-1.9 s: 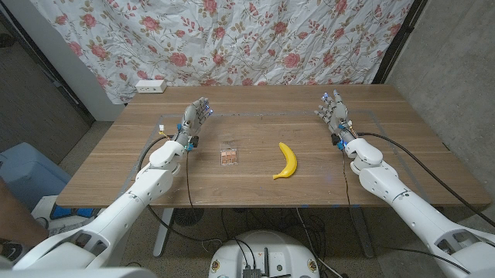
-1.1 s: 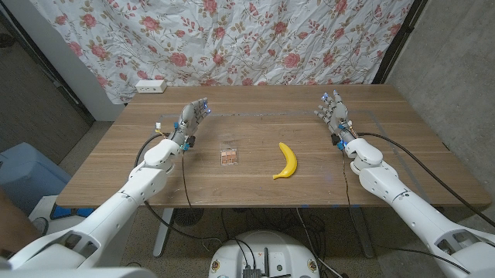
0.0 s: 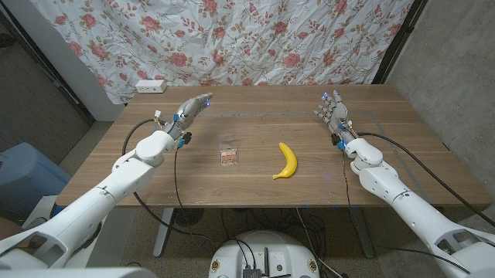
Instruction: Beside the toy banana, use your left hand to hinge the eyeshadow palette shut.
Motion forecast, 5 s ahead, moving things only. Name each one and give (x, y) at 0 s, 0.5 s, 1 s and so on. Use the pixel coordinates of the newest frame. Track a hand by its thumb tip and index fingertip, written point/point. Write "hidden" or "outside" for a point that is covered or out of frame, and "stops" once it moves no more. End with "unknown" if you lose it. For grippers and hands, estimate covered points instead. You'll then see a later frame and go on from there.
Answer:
left robot hand: (207, 102)/(213, 93) (211, 103)/(218, 98) (215, 103)/(223, 102) (221, 107)/(226, 106) (227, 111)/(228, 110) (231, 112)/(229, 115) (235, 113)/(229, 119) (239, 115)/(230, 123) (242, 117)/(231, 128) (243, 120)/(230, 131) (244, 121)/(230, 132)

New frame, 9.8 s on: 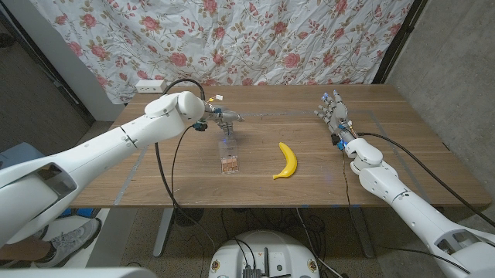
left robot hand: (245, 120)/(232, 138) (246, 118)/(232, 137) (246, 116)/(233, 136) (245, 114)/(233, 132) (244, 114)/(232, 129) (244, 117)/(232, 132) (243, 122)/(232, 137) (243, 125)/(231, 141) (242, 127)/(230, 143) stops

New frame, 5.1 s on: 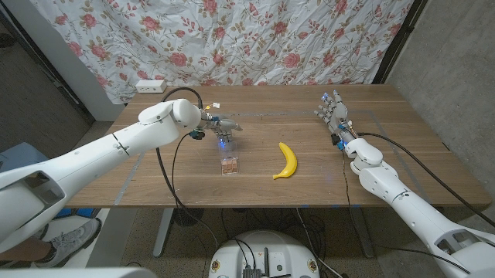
left robot hand: (242, 129)/(230, 144) (242, 127)/(230, 143) (243, 127)/(231, 143) (244, 127)/(232, 143) (244, 127)/(231, 144) (243, 127)/(230, 144) (243, 128)/(230, 145) (242, 130)/(230, 147) (242, 132)/(230, 149) (241, 133)/(230, 151) (241, 137)/(230, 154)

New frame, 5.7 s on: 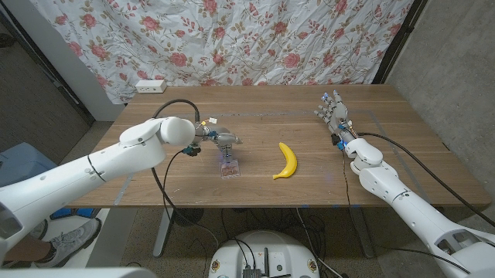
left robot hand: (241, 142)/(230, 159) (241, 144)/(230, 160) (241, 141)/(230, 158) (237, 140)/(231, 154) (233, 139)/(231, 151) (227, 139)/(229, 147) (220, 141)/(226, 145) (214, 146)/(223, 145) (210, 154)/(220, 145) (210, 163)/(221, 153) (211, 172)/(222, 160)

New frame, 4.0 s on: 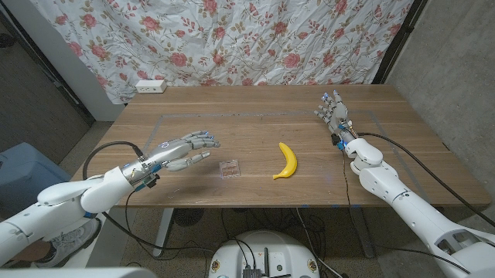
left robot hand: (210, 154)/(220, 145) (210, 163)/(221, 153) (211, 172)/(222, 160) (213, 178)/(225, 164) (216, 180)/(227, 166) (217, 181)/(228, 167) (219, 181)/(229, 169) (219, 181)/(230, 170) (221, 182)/(230, 171) stops

